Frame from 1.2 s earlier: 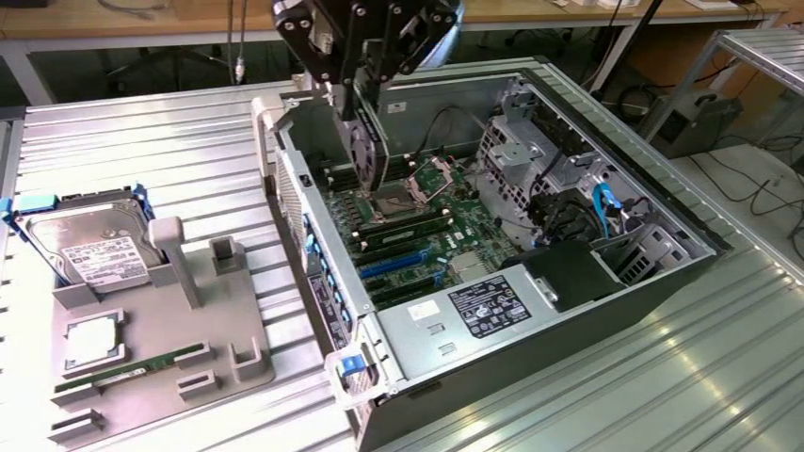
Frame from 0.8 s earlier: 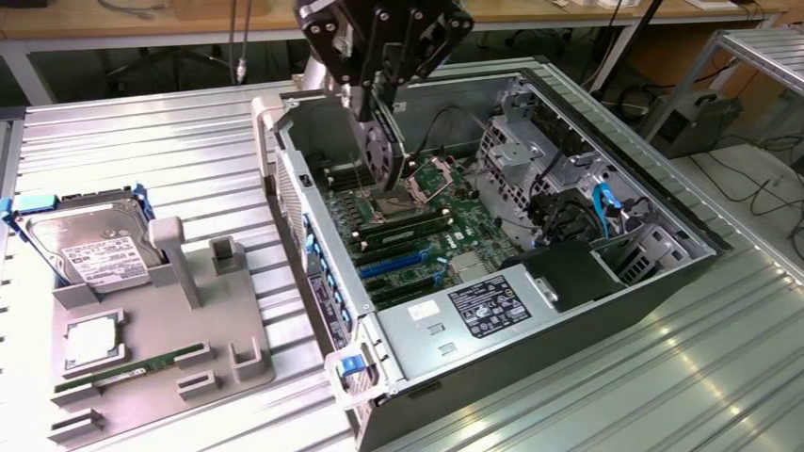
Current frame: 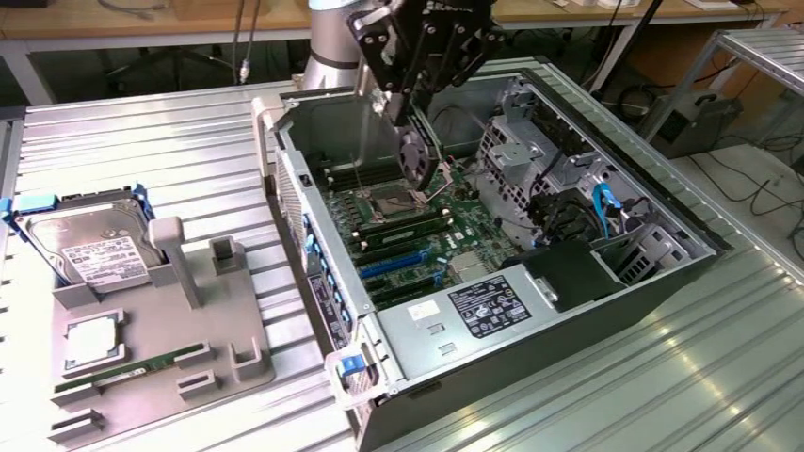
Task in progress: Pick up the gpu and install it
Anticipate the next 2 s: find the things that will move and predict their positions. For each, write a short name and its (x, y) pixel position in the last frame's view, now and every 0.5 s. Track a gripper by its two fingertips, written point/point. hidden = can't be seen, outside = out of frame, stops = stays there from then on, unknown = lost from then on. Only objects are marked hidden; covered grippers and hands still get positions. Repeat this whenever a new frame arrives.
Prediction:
graphics card with fan: (403, 133) (417, 135) (430, 137) (444, 139) (457, 141)
gripper: (414, 119)/(398, 121) (436, 121)/(421, 123) (457, 127)/(443, 129) (472, 132)/(459, 134) (473, 133)/(459, 134)

